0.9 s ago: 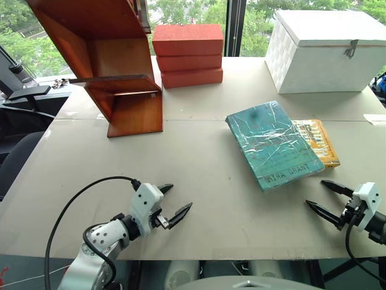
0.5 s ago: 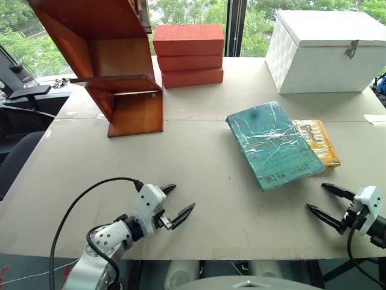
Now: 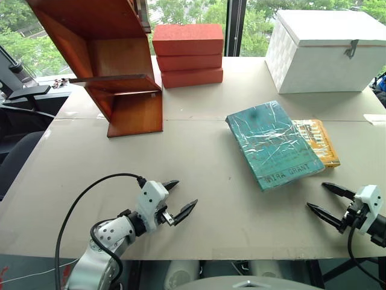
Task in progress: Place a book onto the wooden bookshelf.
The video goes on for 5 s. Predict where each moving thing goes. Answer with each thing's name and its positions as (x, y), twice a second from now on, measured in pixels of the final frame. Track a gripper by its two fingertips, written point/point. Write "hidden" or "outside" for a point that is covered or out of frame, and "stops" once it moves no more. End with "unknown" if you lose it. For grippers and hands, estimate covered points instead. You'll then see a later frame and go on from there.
teal plastic-wrapped book: (274, 145) (274, 145) (276, 146) (277, 146) (268, 142) (254, 77) (194, 28) (136, 40) (111, 58) (113, 64) (116, 65)
left gripper: (179, 181)/(198, 199) (186, 170)/(203, 185) (216, 161)/(225, 172) (247, 151)/(247, 159) (249, 144)/(247, 149) (226, 90)/(230, 95) (159, 37)/(159, 44) (111, 39)/(112, 50) (93, 51)/(96, 63) (78, 48)/(105, 76) (74, 46)/(117, 83)
right gripper: (306, 203)/(321, 183) (308, 204)/(323, 181) (324, 199)/(344, 175) (340, 195)/(365, 169) (351, 194)/(377, 169) (344, 180)/(367, 154) (338, 132)/(354, 105) (326, 107)/(335, 83) (320, 104)/(326, 81) (320, 106)/(327, 83) (321, 110)/(327, 88)

